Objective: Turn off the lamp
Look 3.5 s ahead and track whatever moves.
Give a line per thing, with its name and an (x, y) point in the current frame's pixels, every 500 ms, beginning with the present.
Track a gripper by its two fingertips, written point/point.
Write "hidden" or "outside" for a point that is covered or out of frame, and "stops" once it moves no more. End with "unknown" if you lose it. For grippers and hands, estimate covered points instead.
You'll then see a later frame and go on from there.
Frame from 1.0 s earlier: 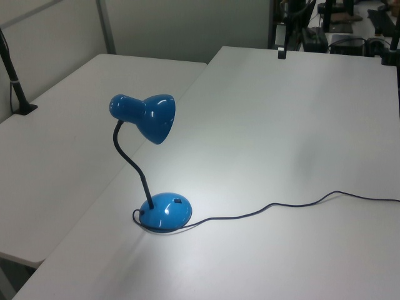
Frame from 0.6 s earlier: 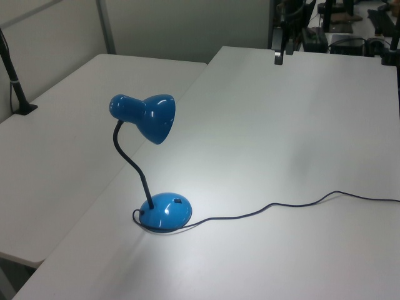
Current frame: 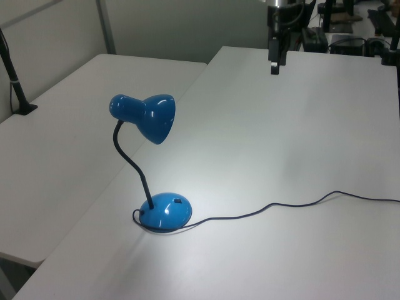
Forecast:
gripper: (282, 66)/(275, 74) (252, 100)/(252, 100) (218, 143)/(218, 143) (192, 183)/(192, 183) (180, 192)/(180, 192) (181, 202)/(181, 203) (182, 197)/(182, 197) (231, 126)/(231, 126)

